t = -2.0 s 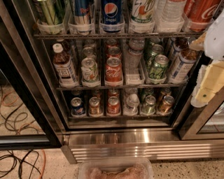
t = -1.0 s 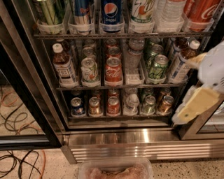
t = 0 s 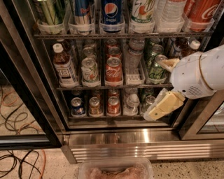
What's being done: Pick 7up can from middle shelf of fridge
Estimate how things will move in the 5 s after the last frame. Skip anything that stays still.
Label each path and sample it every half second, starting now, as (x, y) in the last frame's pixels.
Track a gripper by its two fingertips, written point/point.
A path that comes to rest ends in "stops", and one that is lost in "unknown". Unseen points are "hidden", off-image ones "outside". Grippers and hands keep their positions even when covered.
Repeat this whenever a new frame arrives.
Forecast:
robot gripper with yellow fingers: (145, 118)/(159, 62) (128, 118)/(150, 66) (100, 121)/(131, 77) (86, 117)/(119, 72) (84, 120)/(117, 76) (76, 118)/(110, 76) (71, 114)/(105, 73) (71, 111)/(106, 71) (71, 108)/(105, 69) (71, 104)/(104, 66) (71, 103)/(102, 64)

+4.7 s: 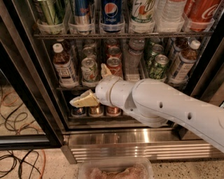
red Coca-Cola can: (114, 71) (114, 71) (114, 71) (114, 71) (114, 71) (114, 71) (114, 71) (116, 71) (119, 70) stops
robot gripper with yellow fingers: (70, 103)/(103, 64) (71, 103)/(101, 64) (70, 101)/(100, 63) (70, 99)/(100, 61) (69, 96)/(100, 59) (68, 95)/(100, 59) (69, 94)/(100, 59) (71, 92)/(102, 59) (75, 89)/(105, 57) (72, 90)/(103, 57) (69, 90)/(101, 57)

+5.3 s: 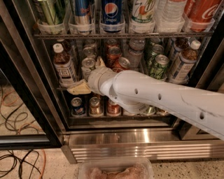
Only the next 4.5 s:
white 7up can: (90, 71) (89, 71) (88, 71) (89, 71) (90, 72) (92, 71) (93, 69) (97, 72) (100, 85) (102, 94)
robot gripper with yellow fingers: (68, 90)/(99, 57) (73, 83)/(96, 59) (77, 75)/(95, 60) (78, 76)/(95, 60) (80, 76)/(96, 60) (83, 76)/(98, 60) (83, 76)/(99, 59) (86, 79)/(101, 60) (90, 95)/(104, 71) (92, 105)/(106, 78)

